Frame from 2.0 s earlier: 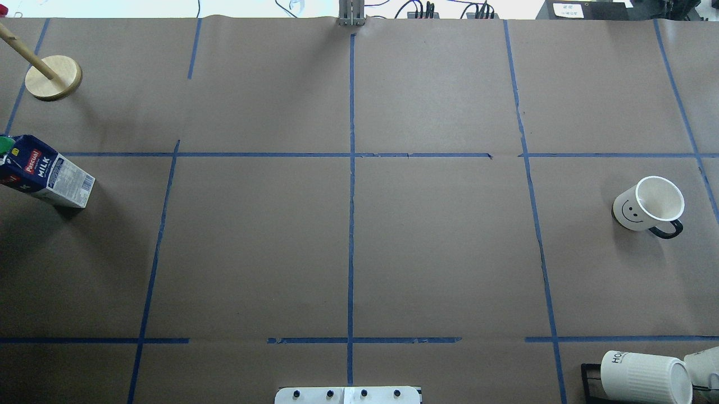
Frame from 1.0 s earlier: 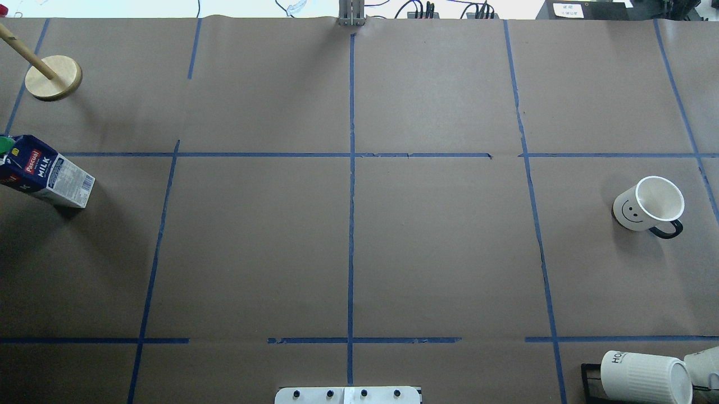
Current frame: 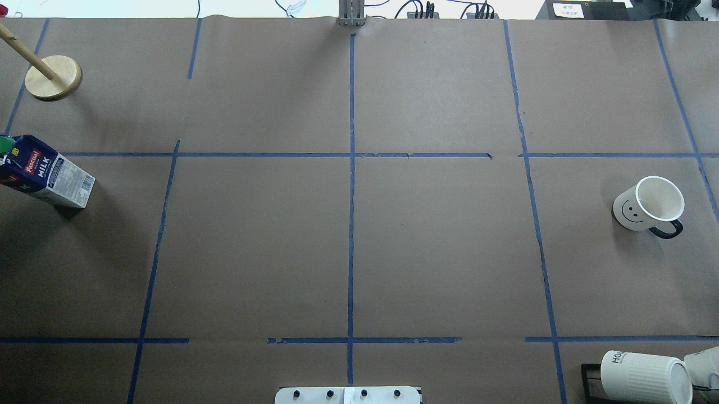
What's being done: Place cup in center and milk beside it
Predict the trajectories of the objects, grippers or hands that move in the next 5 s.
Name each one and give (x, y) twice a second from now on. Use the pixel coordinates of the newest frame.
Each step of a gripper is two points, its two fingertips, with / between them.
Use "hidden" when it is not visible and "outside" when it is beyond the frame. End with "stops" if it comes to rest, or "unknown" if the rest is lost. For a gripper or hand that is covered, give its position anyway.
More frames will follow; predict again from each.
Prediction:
white mug with black handle: (648, 205) (648, 205) (648, 205) (647, 205) (634, 203) (539, 195) (444, 186) (385, 183) (362, 177) stops
robot's right gripper: outside (709, 201)/outside (668, 198)/(705, 193) (660, 201)/(687, 198) (657, 198)/(660, 198) (578, 188)/(581, 188) (441, 188)/(444, 189) (397, 189)/(400, 190) (380, 184)/(383, 185) (369, 181)/(377, 185) (405, 150)/(442, 171)

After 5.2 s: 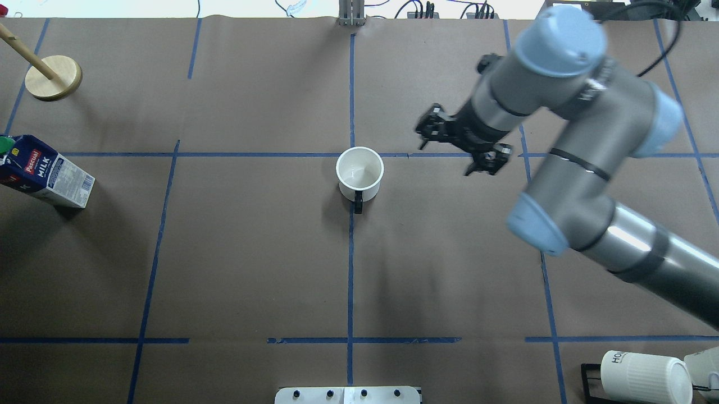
blue and white milk carton: (45, 172) (45, 172) (45, 172) (62, 160) (125, 145) (228, 150) (303, 153) (319, 155) stops
robot's left gripper: outside outside/(27, 150) outside/(40, 160) (19, 158)/(48, 160) (106, 126)/(126, 126) (238, 128)/(259, 129) (299, 139)/(319, 140) (309, 149)/(328, 148) (306, 147)/(337, 146) (259, 124)/(311, 120) (125, 123)/(177, 124)
robot's right gripper: (441, 152)/(482, 174) (471, 163)/(515, 182) (471, 164)/(515, 184) (469, 167)/(512, 186) (478, 169)/(522, 189) (503, 177)/(548, 196) (523, 189)/(568, 205) (524, 189)/(569, 206) (524, 189)/(569, 205) (544, 186)/(590, 201) (646, 181)/(693, 189)

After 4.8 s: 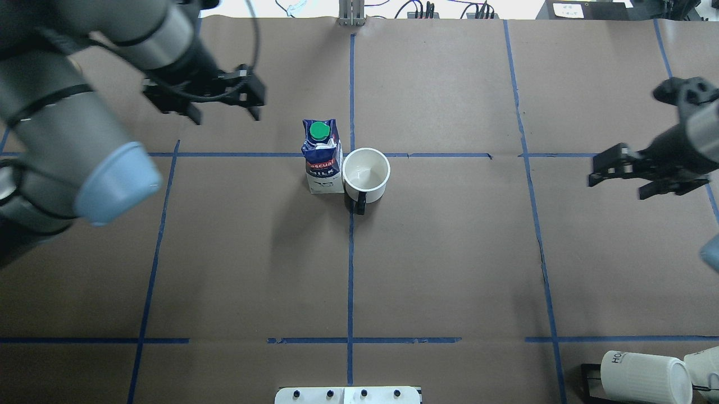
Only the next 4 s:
robot's left gripper: (194, 122)/(247, 119) (34, 118)/(84, 127) outside outside outside outside outside outside outside
robot's right gripper: (589, 183)/(636, 194) (709, 180)/outside outside outside outside outside outside outside outside

